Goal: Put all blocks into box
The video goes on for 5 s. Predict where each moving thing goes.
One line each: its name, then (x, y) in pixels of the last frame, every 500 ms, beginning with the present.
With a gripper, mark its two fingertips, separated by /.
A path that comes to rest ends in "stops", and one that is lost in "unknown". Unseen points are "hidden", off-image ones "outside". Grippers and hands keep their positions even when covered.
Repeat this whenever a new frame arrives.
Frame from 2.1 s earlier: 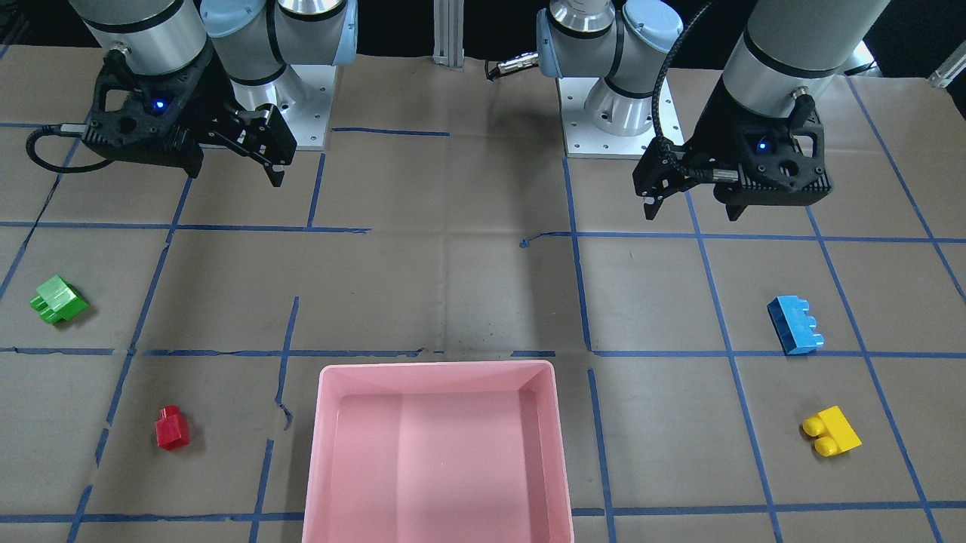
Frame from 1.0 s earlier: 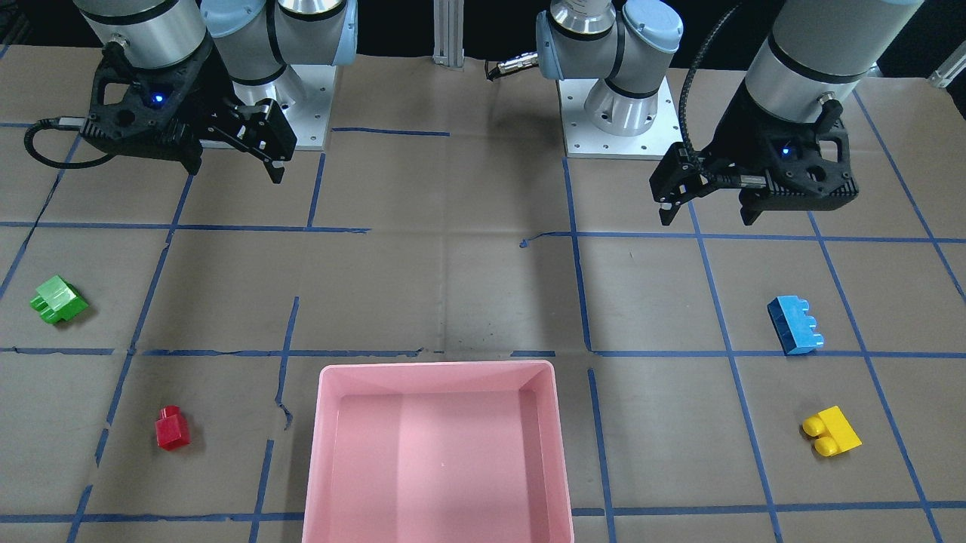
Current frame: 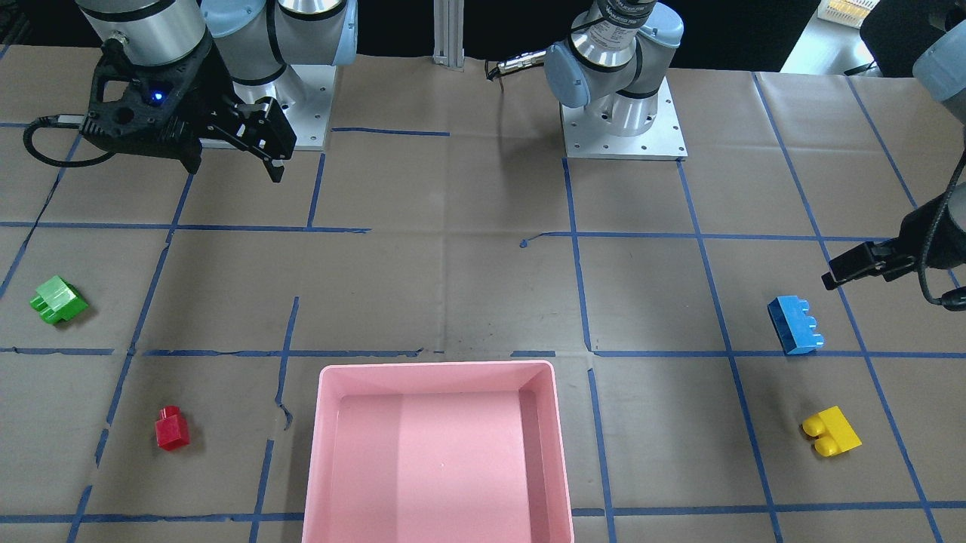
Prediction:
blue block: (795, 324) (795, 324) (795, 324) (795, 324) (795, 324) (795, 322) (791, 324) (747, 355) (633, 405) (562, 444) (524, 475)
green block: (59, 300) (59, 300) (59, 300) (59, 300) (59, 300) (59, 300) (59, 300) (59, 301) (54, 303) (32, 307) (3, 313)
robot's left gripper: (879, 275)/(824, 283) (868, 294)/(816, 295) (842, 311)/(791, 309) (824, 327)/(776, 325) (814, 328)/(771, 326) (801, 328)/(778, 327) (787, 330)/(783, 330) (752, 359)/(748, 359) (637, 411)/(632, 411) (545, 436)/(536, 437) (576, 433)/(529, 433)
robot's right gripper: (279, 178)/(203, 170) (268, 184)/(192, 177) (146, 204)/(66, 208) (4, 197)/outside (3, 246)/outside (64, 268)/(7, 301) (83, 279)/(31, 312) (82, 284)/(31, 317) (74, 289)/(36, 313) (41, 297)/outside (21, 306)/outside

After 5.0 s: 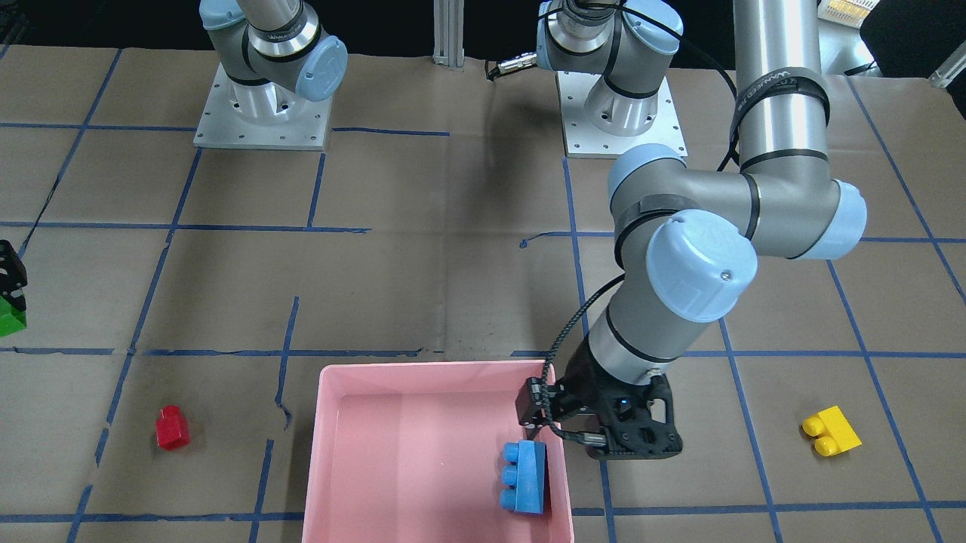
green block: (2, 314) (113, 354) (215, 391) (293, 420) (371, 450) (411, 463) stops
yellow block: (830, 431) (830, 431) (830, 431) (830, 431) (830, 431) (829, 429) (826, 424) (766, 429) (687, 438) (607, 448) (547, 448)
robot's left gripper: (584, 433)/(534, 434) (755, 432)/(691, 435) (866, 425)/(806, 427) (874, 432)/(822, 437) (859, 439)/(810, 444) (844, 442)/(810, 445) (823, 439)/(811, 440) (805, 438)/(797, 439) (697, 450)/(688, 451) (568, 459)/(558, 458) (533, 442)/(501, 438)
robot's right gripper: (22, 307)/outside (95, 340)/(39, 354) (274, 383)/(221, 392) (372, 432)/(327, 437) (409, 445)/(365, 445) (416, 440)/(349, 439) (342, 435)/(266, 438) (215, 433)/(136, 452) (188, 415)/(121, 441) (200, 412)/(138, 436) (199, 413)/(145, 434)

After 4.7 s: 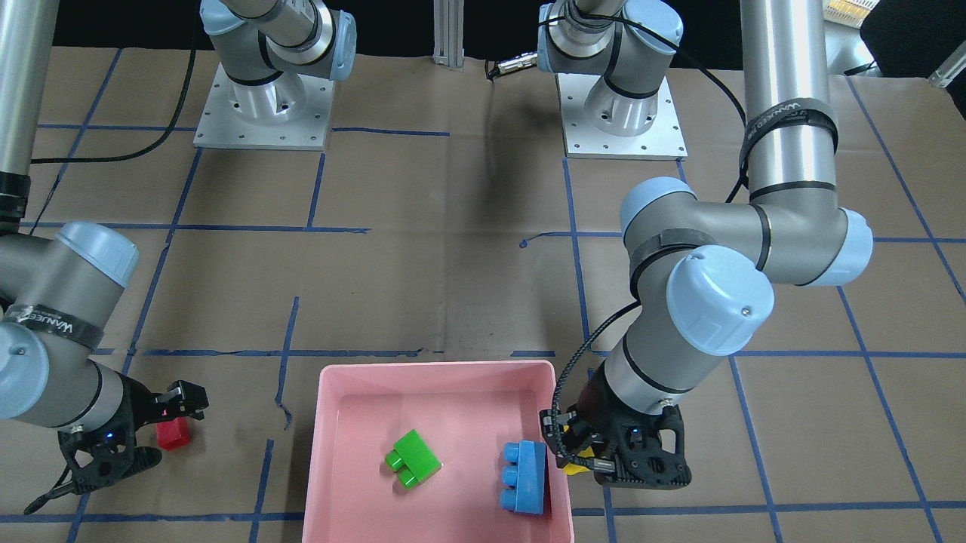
yellow block: (578, 451) (529, 447) (480, 442) stops
red block: (172, 428) (171, 430) (171, 431) (133, 454) (169, 460) (278, 450) (375, 442) (364, 461) (352, 480) stops
robot's left gripper: (540, 452)/(530, 451) (544, 436)/(496, 430) (586, 375)/(516, 368) (629, 275)/(555, 270) (657, 226)/(581, 223) (668, 212)/(594, 211) (679, 209)/(605, 208) stops
robot's right gripper: (201, 411)/(140, 434) (193, 417)/(155, 431) (173, 432)/(149, 441) (126, 460)/(96, 468) (209, 449)/(179, 451) (359, 437)/(333, 434) (396, 440)/(339, 434) (388, 439)/(321, 434) (347, 428)/(273, 431) (277, 352)/(196, 358) (269, 233)/(189, 234)

